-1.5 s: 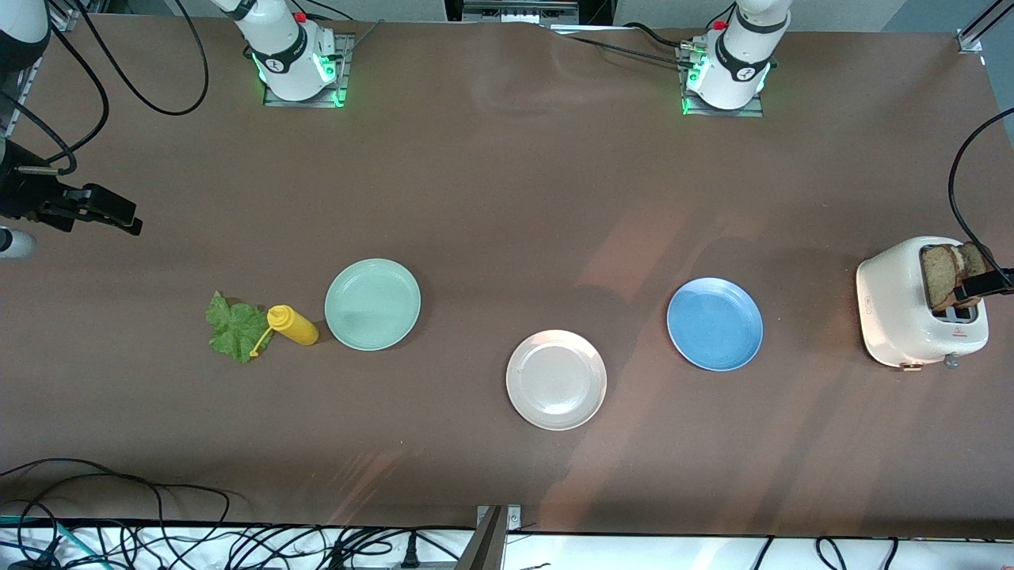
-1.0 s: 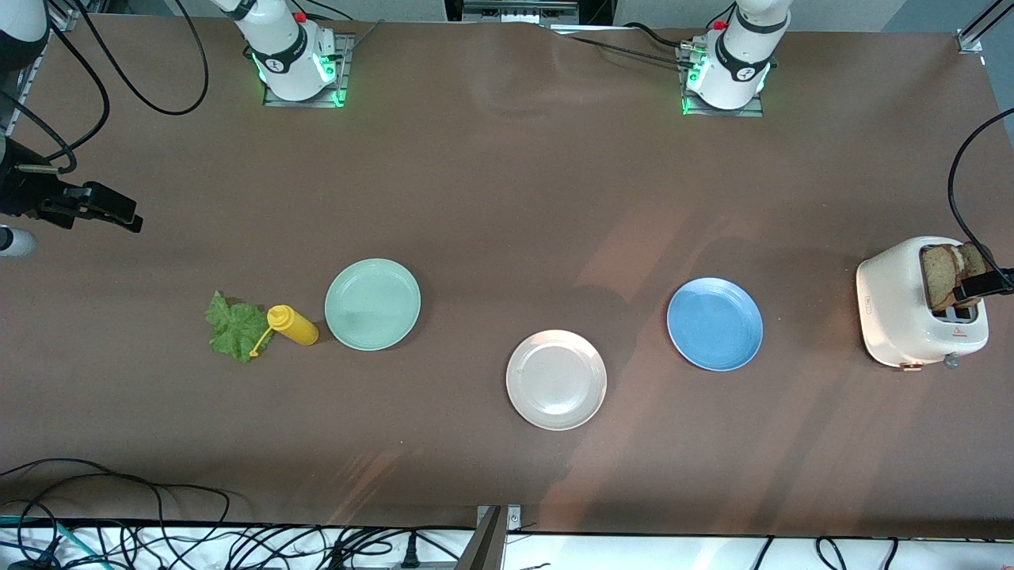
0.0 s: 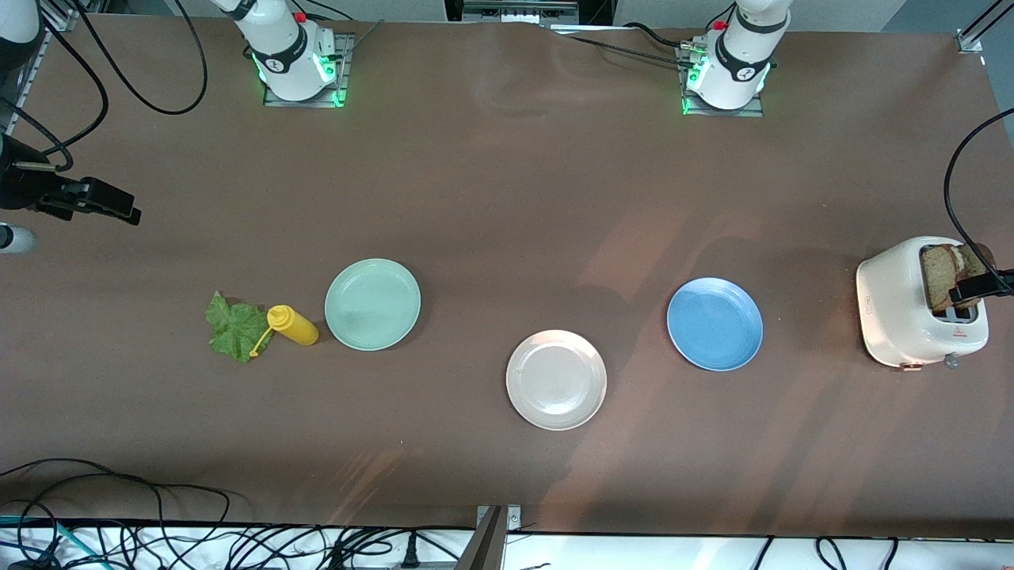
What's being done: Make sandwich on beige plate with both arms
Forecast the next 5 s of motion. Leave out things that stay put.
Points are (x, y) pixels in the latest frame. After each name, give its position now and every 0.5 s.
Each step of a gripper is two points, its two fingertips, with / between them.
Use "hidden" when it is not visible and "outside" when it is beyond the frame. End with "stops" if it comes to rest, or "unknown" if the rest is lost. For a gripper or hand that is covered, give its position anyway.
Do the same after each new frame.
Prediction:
robot's left gripper: (954, 295)/(1009, 289) (954, 296)/(1009, 290) (954, 296)/(1009, 290) (954, 295)/(1010, 289) (951, 285)/(1008, 280) (931, 275)/(992, 270) (915, 272)/(978, 270) stops

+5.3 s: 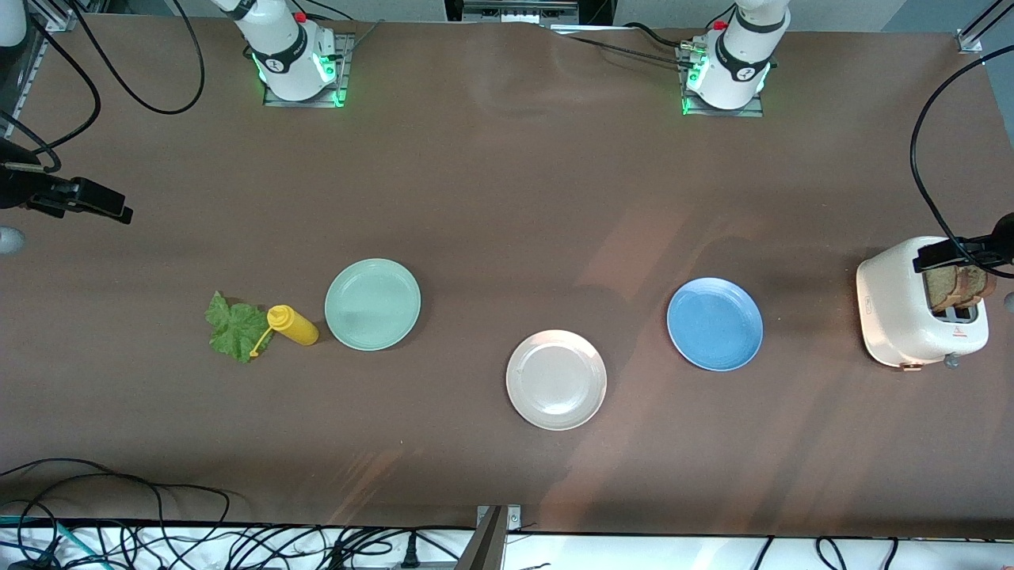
robot's left gripper: (917, 265)/(979, 262) (917, 265)/(979, 262) (916, 265)/(978, 261) (916, 265)/(977, 261) (916, 265)/(977, 261) (916, 265)/(977, 261) (916, 265)/(977, 261) (915, 265)/(976, 261) (914, 264)/(975, 261) (920, 263)/(981, 259) (955, 254)/outside

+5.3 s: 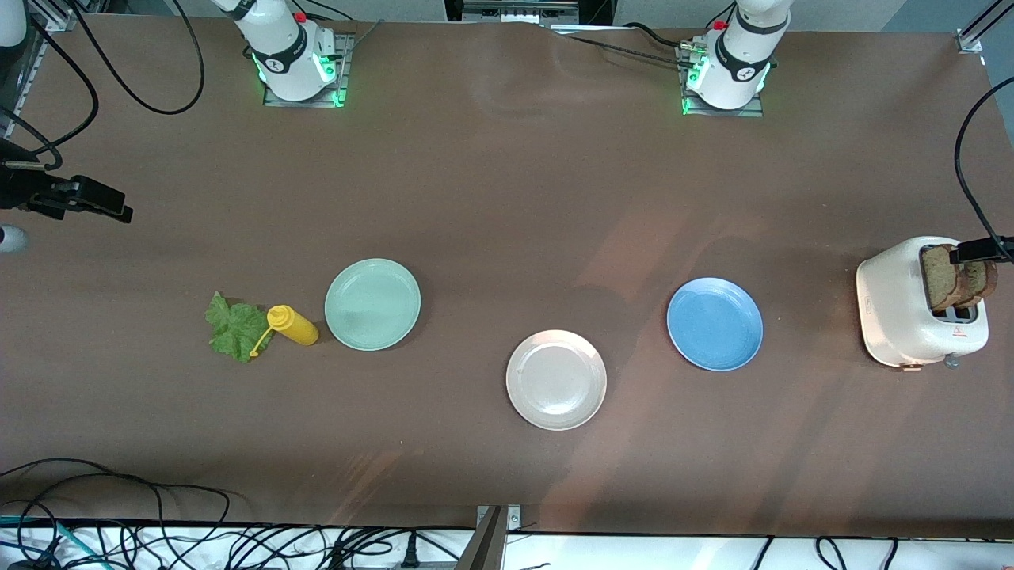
slice of bread: (943, 277) (943, 277) (943, 277) (946, 276) (953, 273) (904, 279) (770, 302) (660, 330) (589, 351) (562, 372) (553, 377)
robot's left gripper: (954, 257)/(1012, 257) (929, 271)/(983, 273) (922, 274)/(961, 276) (951, 271)/(959, 272) (985, 261)/(992, 262) (942, 257)/(948, 257) (792, 275)/(797, 274) (676, 320)/(678, 318) (597, 338)/(600, 337) (575, 361)/(577, 359) (563, 364)/(566, 363)

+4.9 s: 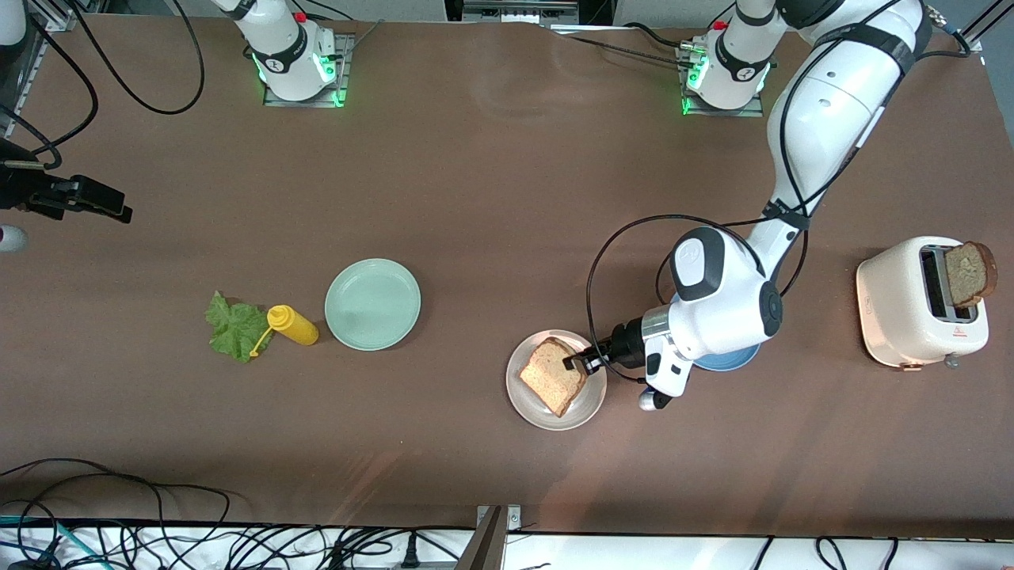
robot's left gripper: (565, 363)/(567, 361) (562, 365)/(564, 363) (558, 370)/(572, 360) (570, 374)/(595, 356) (592, 364)/(620, 345) (686, 360)/(724, 342) (797, 337)/(848, 319) (875, 311)/(932, 293) (876, 310)/(932, 291) (886, 309)/(941, 290) (899, 307)/(955, 289)
robot's right gripper: (64, 214)/(126, 217) (64, 214)/(126, 217) (64, 214)/(126, 217) (64, 214)/(126, 217) (64, 215)/(126, 218) (65, 217)/(127, 220) (111, 247)/(167, 250) (122, 260)/(176, 263) (133, 287)/(184, 288) (170, 322)/(217, 318) (188, 330)/(231, 321)

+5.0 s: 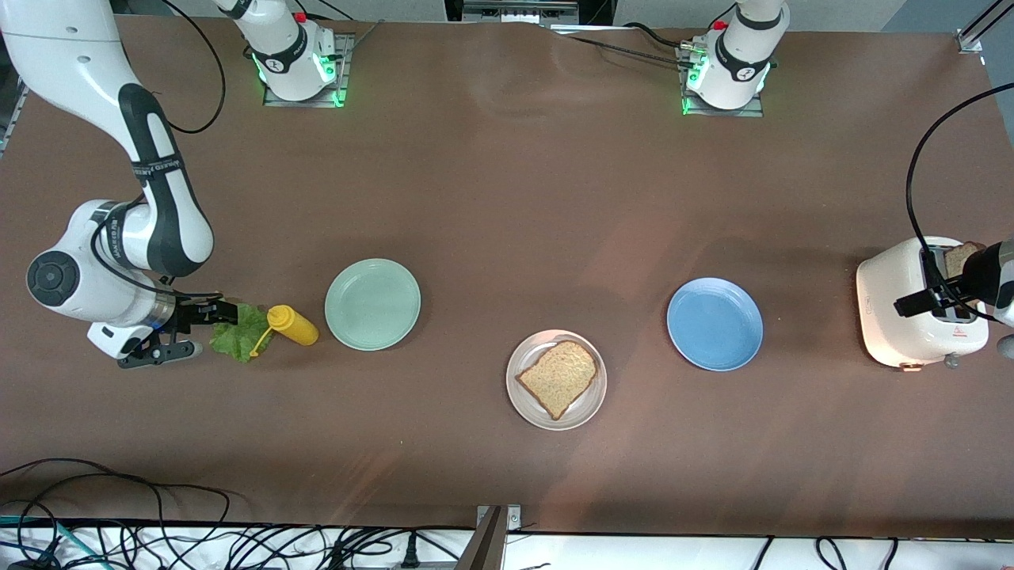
green lettuce leaf: (236, 328) (236, 328) (236, 328) (229, 321) (206, 300) (212, 282) (320, 293) (427, 319) (514, 332) (559, 340) (563, 358)
robot's left gripper: (899, 307)/(955, 289) (898, 307)/(954, 289) (887, 307)/(941, 290) (877, 304)/(929, 288) (860, 280)/(916, 269) (863, 278)/(917, 267) (867, 277)/(923, 268) (876, 277)/(932, 269) stops
robot's right gripper: (188, 330)/(231, 321) (199, 333)/(240, 325) (210, 327)/(245, 321) (224, 325)/(233, 323) (205, 305)/(212, 303) (198, 281)/(204, 280) (318, 289)/(324, 288) (419, 312)/(425, 312) (499, 318)/(504, 318) (547, 325)/(552, 326) (554, 341)/(559, 342)

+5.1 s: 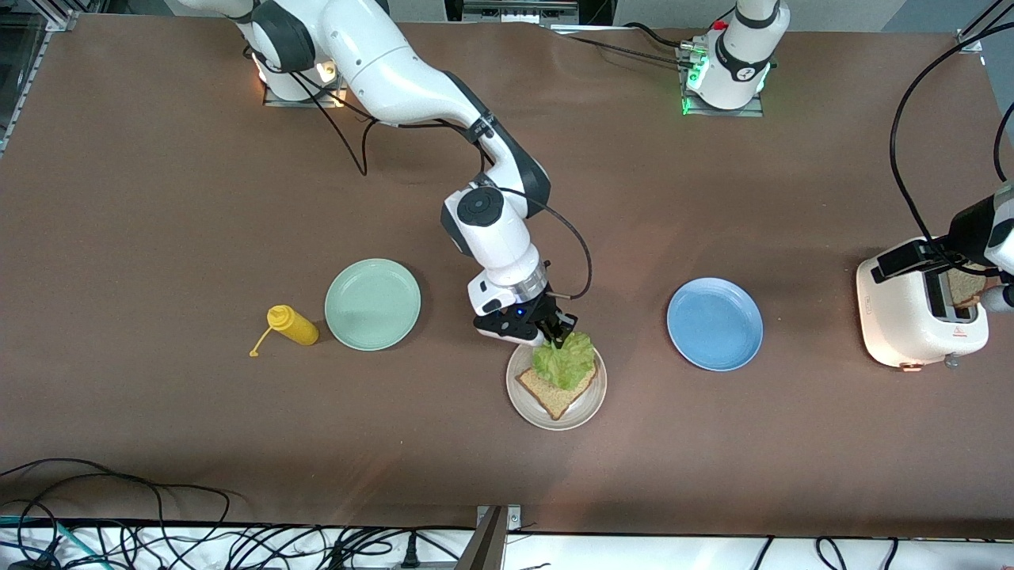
robot's right gripper: (554, 345)/(559, 346) (553, 351)/(558, 352) (547, 357)/(552, 358) (535, 358)/(558, 361) (527, 354)/(567, 359) (505, 358)/(547, 365) (430, 340)/(476, 339) (360, 331)/(403, 309) (287, 315)/(324, 280) (222, 313)/(247, 270) (217, 310)/(227, 264)

